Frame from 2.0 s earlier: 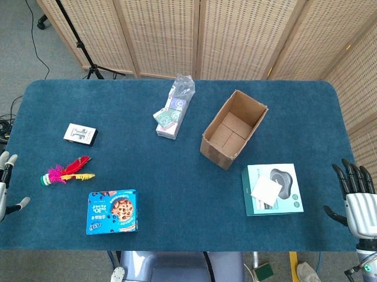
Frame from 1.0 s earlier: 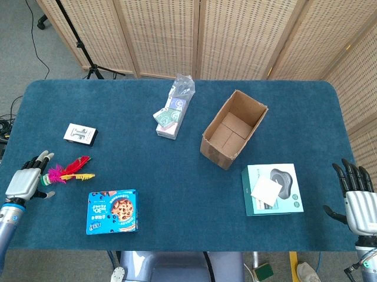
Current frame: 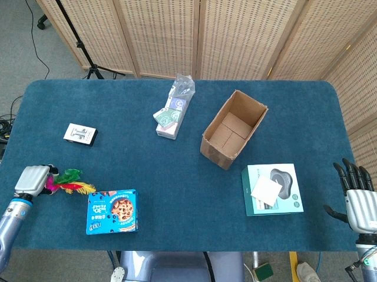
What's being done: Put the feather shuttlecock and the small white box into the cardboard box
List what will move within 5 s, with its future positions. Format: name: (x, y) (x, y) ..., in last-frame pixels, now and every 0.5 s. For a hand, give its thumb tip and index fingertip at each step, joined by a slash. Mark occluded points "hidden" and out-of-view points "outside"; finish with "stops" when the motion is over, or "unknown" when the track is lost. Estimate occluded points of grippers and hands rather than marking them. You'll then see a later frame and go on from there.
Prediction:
colorful feather shuttlecock: (64, 183) (55, 179) (78, 173) (157, 178) (183, 189) (184, 203) stops
left robot hand: (52, 189)/(54, 169) (50, 183)/(56, 166) (75, 171)/(83, 157) (152, 168)/(161, 152) (188, 179)/(204, 160) (175, 181)/(195, 165) (105, 163)/(118, 126) (42, 186)/(26, 140) (37, 186)/(19, 140) (35, 184)/(18, 139) (34, 184)/(17, 138)
right robot hand: (325, 206)/(335, 163) (326, 206)/(337, 163) (328, 205)/(340, 162) (331, 203)/(345, 160) (332, 203)/(346, 160) (329, 205)/(341, 161) (323, 206)/(330, 163) (273, 213)/(251, 182) (204, 199)/(191, 193) (190, 190)/(174, 185) (190, 187)/(177, 180)

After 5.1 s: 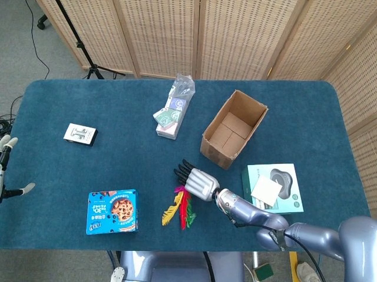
colorful feather shuttlecock: (183, 202) (184, 203) (184, 207) (180, 199) (192, 151) (219, 121) (223, 117) (223, 129) (225, 139) stops
left robot hand: (34, 184)/(16, 138) (35, 184)/(18, 138) (36, 184)/(19, 139) (37, 185)/(21, 140) (39, 186)/(23, 140) (40, 186)/(26, 141) (41, 186)/(27, 141) (40, 187)/(26, 141) (41, 186)/(28, 141) (41, 180)/(32, 135) (49, 163)/(51, 121)
right robot hand: (190, 187)/(178, 179) (191, 185)/(177, 175) (191, 183)/(181, 178) (188, 173)/(177, 169) (213, 138)/(201, 124) (237, 126)/(232, 105) (227, 135)/(235, 110) (218, 138)/(228, 100) (242, 139)/(242, 95) (285, 162)/(281, 119) (309, 192)/(307, 151)

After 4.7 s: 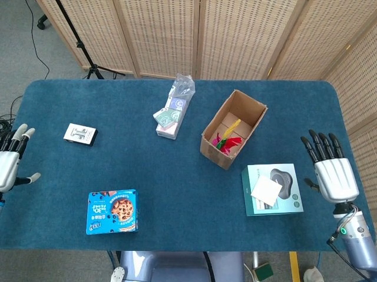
small white box: (81, 135) (81, 135) (81, 135) (81, 137) (104, 140) (138, 156) (173, 184) (190, 197) (199, 202) stops
left robot hand: (39, 174)/(34, 129) (56, 156)/(62, 116) (76, 148)/(85, 114) (80, 149)/(89, 122) (102, 152)/(116, 127) (134, 167)/(153, 149) (167, 193)/(193, 184) (181, 207)/(211, 200) (168, 192)/(195, 184) (102, 176)/(110, 146) (29, 184)/(12, 138)
right robot hand: (305, 180)/(302, 138) (311, 201)/(311, 160) (319, 196)/(323, 155) (320, 195)/(325, 154) (319, 195)/(324, 154) (319, 196)/(324, 155) (321, 197)/(326, 155) (320, 198)/(325, 156) (319, 198)/(324, 157) (303, 201)/(296, 164) (263, 201)/(240, 180)

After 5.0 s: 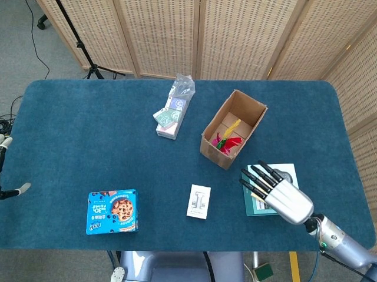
small white box: (199, 202) (199, 202) (199, 202) (199, 202) (198, 202) (193, 193) (199, 143) (230, 101) (251, 95) (245, 108) (241, 114)
left robot hand: (29, 184)/(12, 138) (27, 187)/(8, 140) (29, 187)/(13, 140) (30, 187)/(14, 141) (30, 187)/(15, 141) (32, 188)/(17, 141) (32, 188)/(17, 142) (32, 188)/(18, 142) (33, 187)/(19, 142) (34, 187)/(20, 141) (32, 186)/(17, 141)
right robot hand: (263, 201)/(240, 180) (216, 210)/(201, 204) (203, 210)/(186, 209) (201, 209)/(179, 208) (201, 208)/(177, 207) (201, 198)/(178, 201) (207, 153)/(183, 156) (236, 112)/(211, 110) (256, 105)/(233, 100) (256, 120)/(235, 111) (265, 133)/(249, 111)

